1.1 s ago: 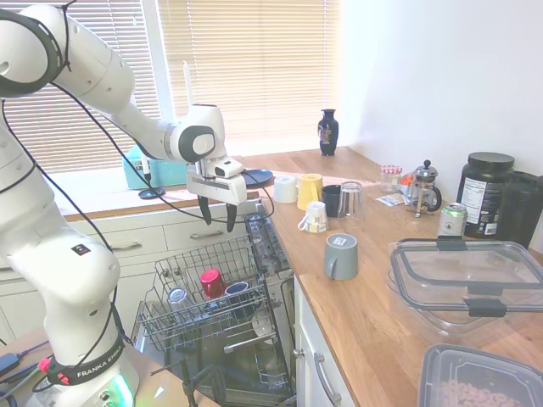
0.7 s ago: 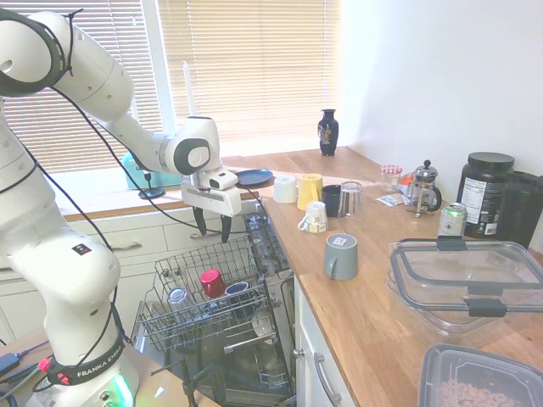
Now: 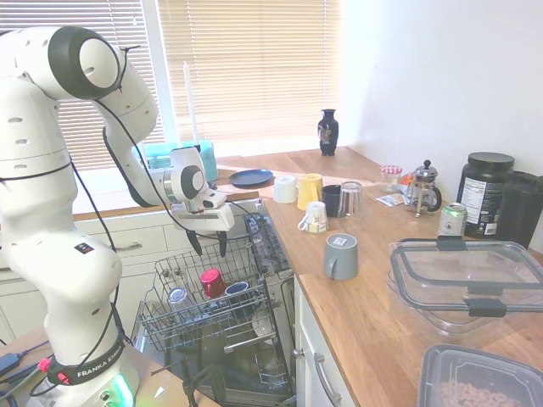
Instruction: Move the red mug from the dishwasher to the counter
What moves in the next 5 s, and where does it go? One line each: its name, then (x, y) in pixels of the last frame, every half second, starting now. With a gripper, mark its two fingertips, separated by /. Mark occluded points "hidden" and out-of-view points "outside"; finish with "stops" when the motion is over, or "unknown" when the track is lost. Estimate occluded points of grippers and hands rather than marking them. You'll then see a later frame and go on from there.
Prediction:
gripper: (223, 254)/(201, 253) (213, 256)/(191, 259) (210, 272)/(188, 277) (204, 278)/(183, 283) (207, 276)/(186, 282) (213, 280)/(193, 285) (218, 287)/(197, 293) (219, 289)/(199, 294) (220, 291)/(200, 296) (217, 292)/(204, 295) (213, 294)/(210, 295)

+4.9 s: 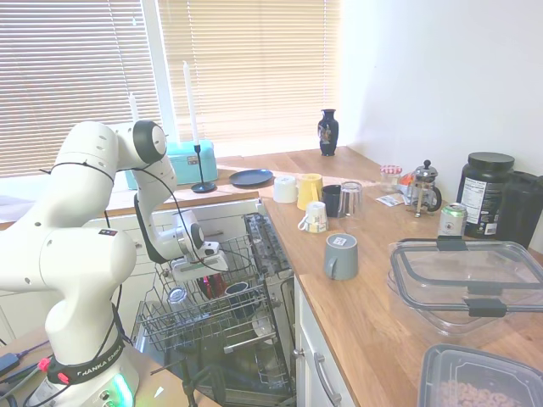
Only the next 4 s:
red mug: (212, 285) (215, 281) (212, 261) (217, 231) (226, 202) (249, 200) (268, 202) (276, 205) (284, 207)
gripper: (213, 295)/(209, 296) (214, 290)/(213, 290) (212, 272)/(211, 273) (215, 241)/(214, 241) (220, 213)/(219, 214) (241, 212)/(241, 212) (261, 215)/(260, 214) (275, 220)/(275, 220) (277, 218)/(276, 218)

